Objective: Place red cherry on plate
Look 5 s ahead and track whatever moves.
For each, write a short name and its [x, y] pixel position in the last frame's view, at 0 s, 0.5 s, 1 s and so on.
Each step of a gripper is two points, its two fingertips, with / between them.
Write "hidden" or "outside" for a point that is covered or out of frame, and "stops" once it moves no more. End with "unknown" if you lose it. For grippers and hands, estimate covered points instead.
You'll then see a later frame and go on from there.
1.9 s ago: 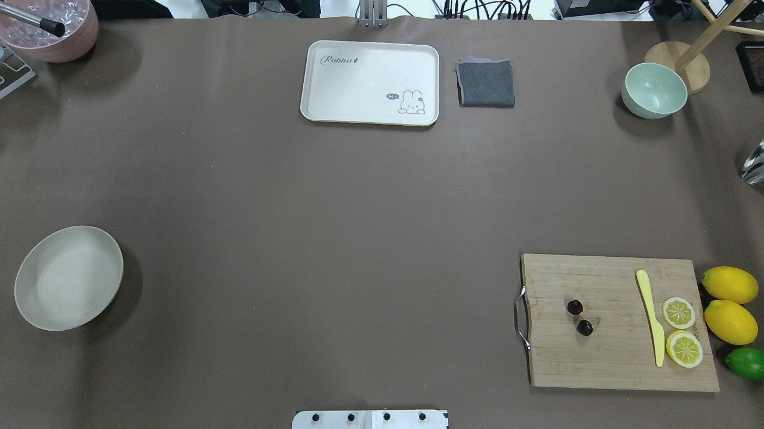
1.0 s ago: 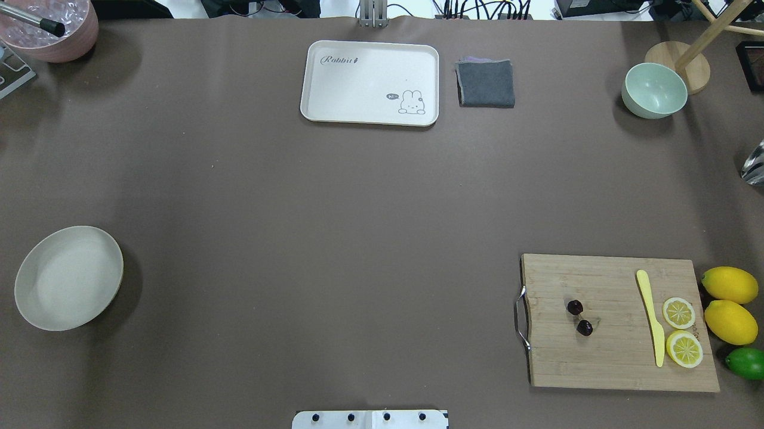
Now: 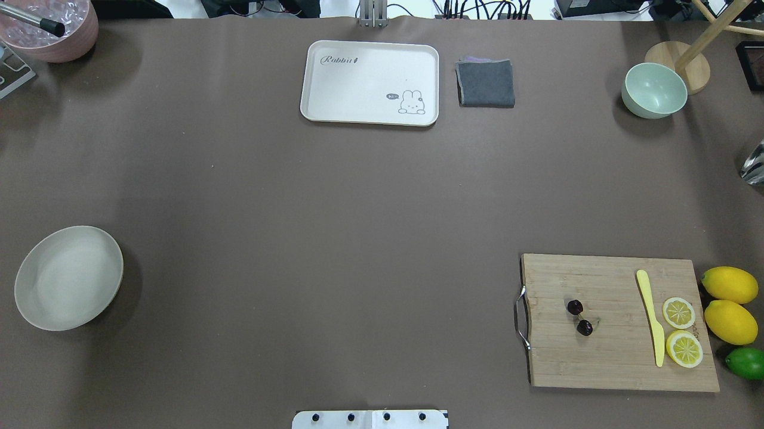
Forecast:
robot's left gripper: outside outside outside outside/[8, 192] [1, 208]/[18, 218] [24, 217]/[45, 228] [37, 224]/[58, 235] [37, 228]/[55, 240] [36, 241]/[51, 254] [33, 252]/[46, 266] [35, 260]/[42, 269]

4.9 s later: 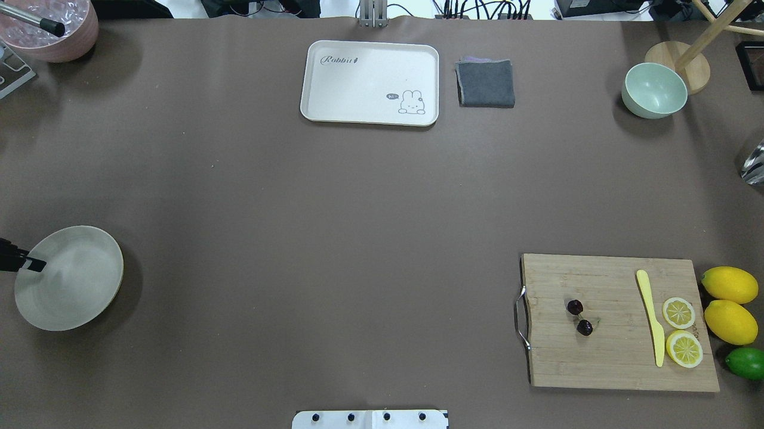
round cream plate: [69, 278] [63, 286] [80, 279] [118, 259] [204, 220] [294, 224] [350, 245] [362, 255] [367, 253] stops
robot's left gripper: [33, 258]/[43, 269] [35, 265]/[36, 266] [38, 265]/[39, 266] [82, 241]/[83, 242] [172, 204]/[173, 204] [261, 200]/[263, 200] [304, 236]/[305, 236] [316, 245]/[318, 245] [323, 241]/[324, 241] [315, 237]/[332, 239] [288, 215]/[326, 221]

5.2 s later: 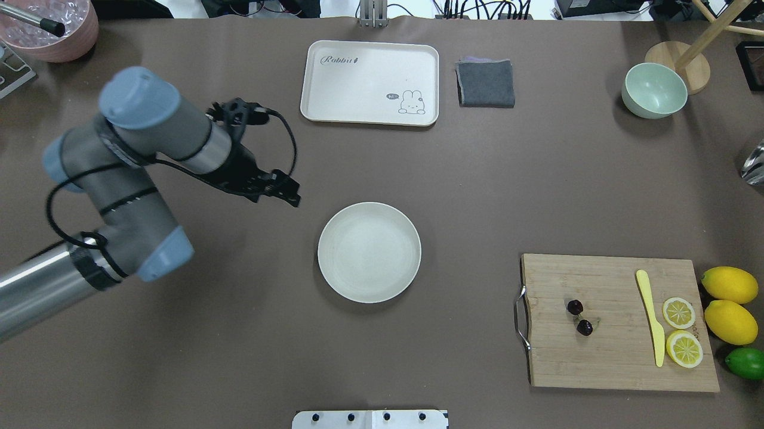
robot's left gripper: [260, 199]/[297, 204] [111, 157]/[141, 161] [13, 157]/[38, 158] outside/[21, 156] [2, 154]/[27, 152] [3, 152]/[28, 151] [2, 149]/[27, 148] stops
robot's right gripper: outside outside outside outside [718, 241]/outside [655, 280]/[723, 276] [606, 291]/[668, 288] [584, 297]/[637, 295] [568, 307]/[616, 305] [560, 317]/[605, 317] [560, 325]/[591, 326]

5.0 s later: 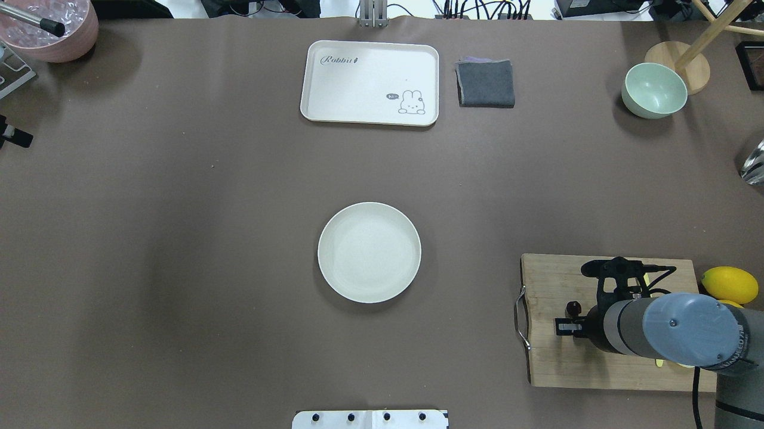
pair of dark red cherries: [579, 318] [582, 315] [587, 296] [570, 247] [553, 199] [542, 168] hidden hidden hidden hidden hidden
robot's left gripper: [3, 144]/[29, 143] [3, 144]/[29, 143] [3, 144]/[29, 143] [2, 144]/[29, 142] [2, 138]/[30, 135] outside/[15, 125] outside/[10, 123] outside/[11, 121] outside/[18, 113] outside/[22, 108] outside/[23, 108]
robot's right gripper: [561, 326]/[590, 326] [574, 329]/[583, 329] [591, 306]/[601, 306] [649, 251]/[660, 252] [613, 199]/[626, 200] [484, 164]/[496, 164] [372, 162]/[383, 162] [352, 193]/[361, 193] [370, 225]/[378, 225] [367, 250]/[375, 250] [364, 265]/[373, 265]

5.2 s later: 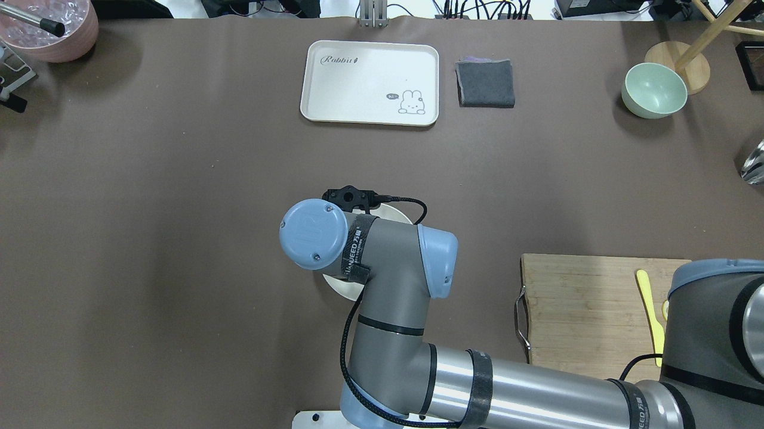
robot's left gripper: outside/[23, 108] outside/[24, 107] outside/[23, 107] outside/[19, 112] [7, 121]/[35, 120] [20, 107]/[56, 111] outside outside outside outside outside
robot's right gripper: [364, 268]/[373, 269] [361, 271]/[378, 272] [359, 247]/[407, 250] [505, 160]/[563, 161] [704, 121]/outside outside outside outside outside outside outside

